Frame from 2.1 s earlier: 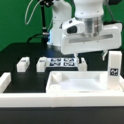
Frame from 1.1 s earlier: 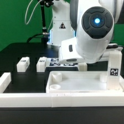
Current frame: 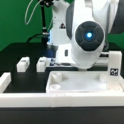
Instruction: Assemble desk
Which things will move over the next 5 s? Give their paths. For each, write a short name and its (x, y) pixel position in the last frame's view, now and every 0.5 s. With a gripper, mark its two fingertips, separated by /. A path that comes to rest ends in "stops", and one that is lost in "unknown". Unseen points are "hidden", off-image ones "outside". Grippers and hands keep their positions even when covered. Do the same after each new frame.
white desk leg: (82, 64) (82, 64) (79, 58) (76, 48) (72, 41) (70, 38) (62, 39) (54, 46) (52, 53) (52, 59) (53, 63)
gripper: (75, 66)/(89, 66) (78, 66)/(85, 66) (79, 60)/(86, 60) (73, 52)/(81, 52) (69, 37)/(78, 36) (64, 36)/(74, 35) (52, 29)/(63, 26) (45, 35)/(56, 34) (49, 44)/(60, 44) (47, 51)/(57, 51) (47, 53)/(58, 53)

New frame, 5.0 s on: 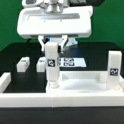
white desk leg: (53, 63) (53, 65) (53, 67) (52, 69) (53, 68) (53, 68) (53, 68) (53, 68) (52, 68) (54, 69) (56, 70)
white desk top: (84, 84) (84, 84) (84, 84) (82, 84) (82, 84) (82, 84) (82, 84) (82, 83) (82, 83) (83, 83) (84, 83)
white desk leg: (114, 71) (114, 71) (113, 71) (111, 71) (111, 71) (111, 71) (111, 71) (111, 71) (112, 71) (113, 70) (114, 70)
gripper: (47, 53)/(58, 53) (49, 53)/(59, 53) (48, 56)/(58, 56) (47, 58)/(57, 59) (41, 58)/(63, 59) (40, 58)/(64, 59) (44, 57)/(68, 55) (39, 60)/(60, 59) (46, 60)/(55, 60) (51, 60)/(55, 62) (53, 61)/(55, 63)

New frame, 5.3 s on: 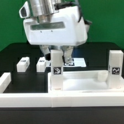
gripper: (50, 60)/(65, 62) (44, 61)/(67, 60) (48, 62)/(63, 61) (51, 61)/(60, 62) (59, 61)/(60, 64) (54, 60)/(66, 64) (52, 61)/(71, 62) (49, 62)/(71, 62) (53, 62)/(61, 63) (58, 62)/(58, 65) (57, 59)/(65, 64)

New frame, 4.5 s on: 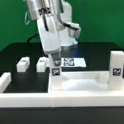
gripper: (58, 62)/(58, 65) (57, 59)/(65, 64) (51, 61)/(69, 62) (40, 66)/(65, 65) (48, 65)/(58, 66) (47, 65)/(53, 66) (52, 64)/(51, 66) (53, 63)/(56, 66) (48, 64)/(63, 65) (49, 65)/(70, 64) (54, 64)/(63, 65)

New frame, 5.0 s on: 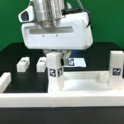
gripper: (54, 64)/(63, 65) (57, 64)/(62, 66) (65, 65)/(62, 69) (66, 65)/(61, 69) (71, 58)/(64, 63) (81, 50)/(76, 55) (84, 48)/(83, 54) (86, 48)/(87, 54) (79, 61)/(81, 67) (85, 71)/(87, 79) (85, 73)/(87, 77)

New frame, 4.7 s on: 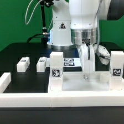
white desk leg: (57, 72) (56, 71) (56, 71) (58, 71) (64, 71) (72, 70) (88, 66) (105, 62) (109, 59) (105, 58) (104, 57)
white desk top: (86, 84) (85, 84) (85, 83) (83, 82) (79, 81) (77, 80) (80, 78) (83, 77) (82, 77) (78, 77) (77, 78)
white desk leg: (116, 71) (116, 70) (115, 70) (113, 68) (109, 63) (103, 58) (94, 55) (86, 52) (75, 52) (64, 54) (58, 56)
gripper: (85, 71)/(87, 79) (86, 74)/(86, 75) (86, 74)/(86, 75) (85, 74)/(85, 75) (67, 72)/(68, 73) (65, 72)/(66, 72) (62, 74)/(64, 74) (60, 75)/(61, 75) (57, 78)/(58, 77) (56, 78)/(57, 77) (73, 85)/(73, 84)

